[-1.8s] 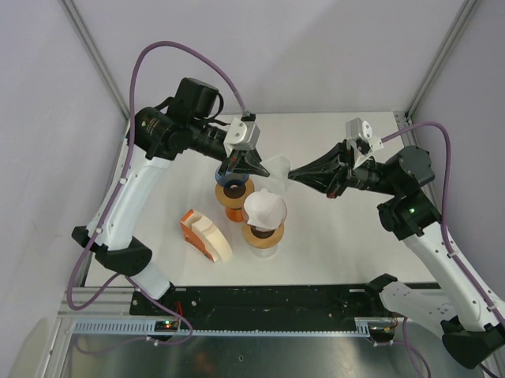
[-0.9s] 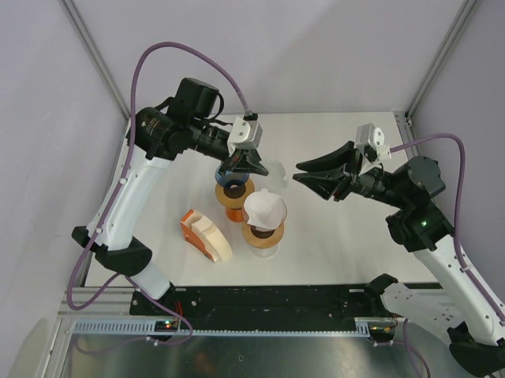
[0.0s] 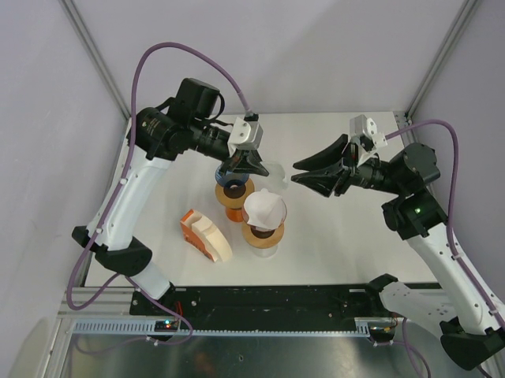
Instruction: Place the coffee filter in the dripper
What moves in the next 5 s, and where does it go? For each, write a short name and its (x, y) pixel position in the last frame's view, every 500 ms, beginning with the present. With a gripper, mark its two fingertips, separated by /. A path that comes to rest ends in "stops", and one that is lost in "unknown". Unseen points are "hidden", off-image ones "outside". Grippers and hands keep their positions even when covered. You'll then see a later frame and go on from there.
white paper coffee filter: (274, 176) (274, 177) (274, 178) (276, 175) (279, 154) (283, 141) (280, 137) (277, 134) (271, 131) stops
left gripper: (268, 175)/(269, 173) (269, 176)/(270, 174) (270, 176)/(270, 174) (270, 174)/(270, 169) (268, 159)/(265, 142) (265, 141)/(260, 123) (275, 142)/(274, 133) (280, 140)/(281, 137) (274, 134)/(275, 132) stops
right gripper: (293, 165)/(291, 178) (291, 169)/(290, 178) (289, 172)/(288, 177) (289, 171)/(289, 174) (292, 152)/(292, 154) (295, 139)/(295, 142) (288, 138)/(288, 141) (284, 138)/(282, 142) (285, 139)/(278, 144) (279, 142)/(272, 147) (273, 143)/(271, 146)

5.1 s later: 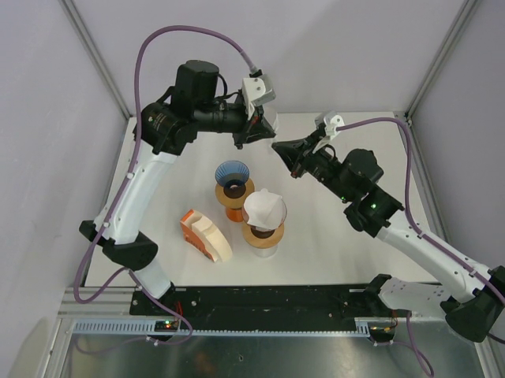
white paper coffee filter: (272, 131) (277, 128) (278, 128) (274, 128) (269, 127) (271, 127) (272, 128) (267, 133) (258, 130) (256, 124) (264, 124)
left gripper: (275, 137)/(275, 135) (275, 145)/(270, 127) (271, 137)/(270, 130) (265, 130)/(266, 127) (260, 126)/(260, 124) (266, 134)/(262, 117) (271, 135)/(264, 109) (270, 133)/(266, 109) (261, 128)/(261, 116) (257, 125)/(259, 121) (263, 126)/(265, 122)
right gripper: (273, 143)/(271, 146) (277, 139)/(276, 142) (273, 140)/(272, 142) (276, 139)/(275, 141) (281, 137)/(280, 139) (276, 138)/(275, 140) (269, 139)/(268, 142) (264, 143)/(262, 145) (270, 142)/(268, 145) (275, 137)/(264, 141) (271, 134)/(254, 140)

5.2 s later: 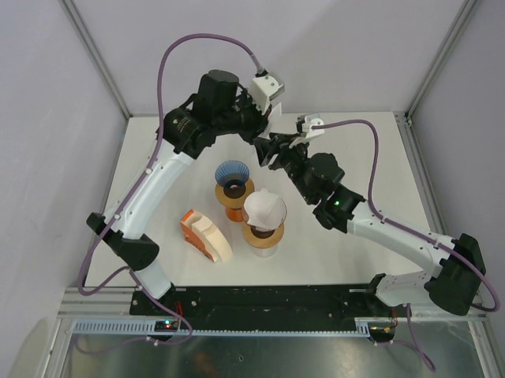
white paper coffee filter: (268, 124) (267, 126) (267, 128) (268, 127) (268, 125) (268, 122) (263, 109) (241, 145) (233, 162) (232, 166) (230, 166)
left gripper: (266, 126)/(267, 122) (268, 126)/(269, 122) (269, 127)/(270, 123) (268, 125)/(269, 122) (263, 122)/(265, 119) (257, 118)/(259, 113) (242, 112)/(234, 91) (216, 128)/(208, 104) (222, 147)/(213, 120) (227, 158)/(219, 131) (224, 161)/(224, 158)
right gripper: (271, 133)/(254, 139) (271, 132)/(257, 137) (274, 130)/(262, 133) (275, 125)/(267, 129) (280, 122)/(277, 124) (283, 120)/(280, 122) (280, 104)/(276, 109) (251, 133)/(253, 140) (239, 147)/(242, 152) stops

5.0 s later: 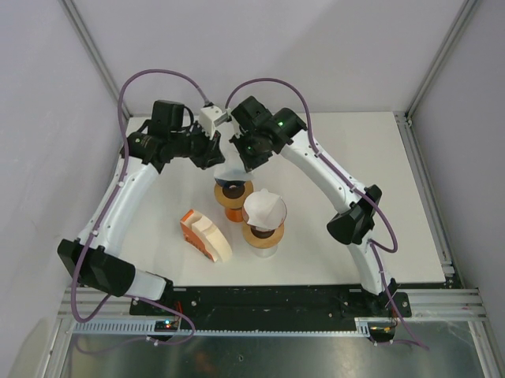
left gripper: (224, 161)/(224, 158) (220, 161)/(221, 158) (221, 168)/(222, 165) (219, 171)/(217, 155) (216, 175)/(212, 144) (218, 163)/(208, 132) (210, 158)/(199, 128) (204, 158)/(194, 128) (193, 152)/(185, 124) (189, 152)/(182, 124) (189, 152)/(182, 124)
right gripper: (238, 150)/(240, 155) (232, 132)/(242, 162) (232, 136)/(239, 167) (229, 148)/(234, 167) (227, 160)/(230, 168) (233, 167)/(236, 173) (230, 166)/(234, 172) (228, 168)/(231, 173) (226, 174)/(230, 179) stops

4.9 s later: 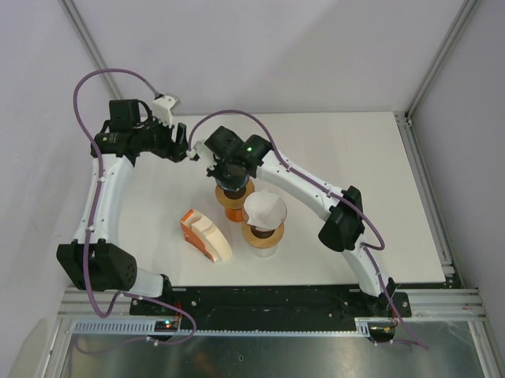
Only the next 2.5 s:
left gripper: (189, 152)/(182, 124) (192, 152)/(183, 124) (193, 153)/(185, 127) (186, 160)/(181, 136) (181, 186)/(176, 163) (184, 188)/(175, 169)
right gripper: (226, 178)/(230, 182) (223, 167)/(227, 172) (254, 140)/(259, 158) (315, 123)/(314, 150) (365, 156)/(355, 183) (370, 187)/(358, 210)

